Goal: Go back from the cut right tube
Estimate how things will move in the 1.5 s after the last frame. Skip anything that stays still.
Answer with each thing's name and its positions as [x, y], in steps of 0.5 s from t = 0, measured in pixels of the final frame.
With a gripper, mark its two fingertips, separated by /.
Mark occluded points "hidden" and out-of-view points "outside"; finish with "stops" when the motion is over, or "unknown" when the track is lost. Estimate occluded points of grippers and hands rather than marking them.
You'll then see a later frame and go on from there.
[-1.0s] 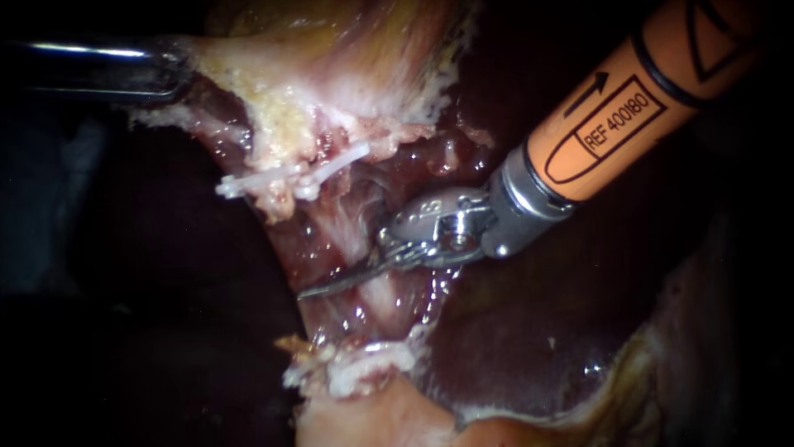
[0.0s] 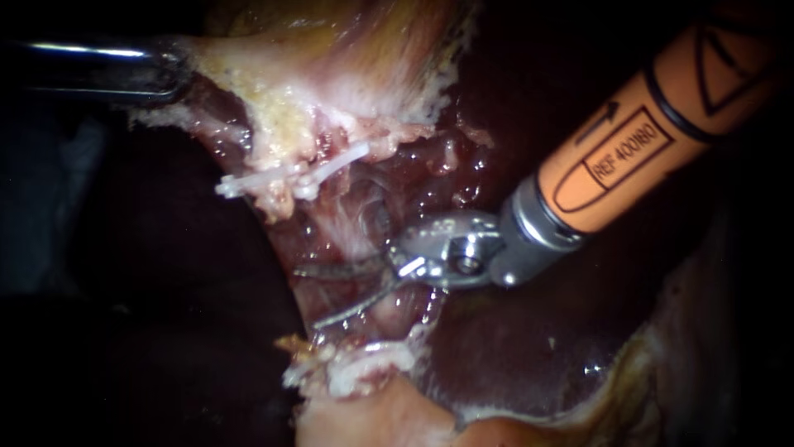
yellowish gallbladder with clipped ducts: [330, 77] [330, 77] [336, 77] [362, 87]
left gripper: [189, 55]/[184, 89] [189, 55]/[184, 89] [201, 57]/[195, 92] [259, 89]/[254, 119]
right gripper: [294, 272]/[314, 327] [408, 231]/[416, 304] [493, 216]/[496, 292] [495, 216]/[499, 291]

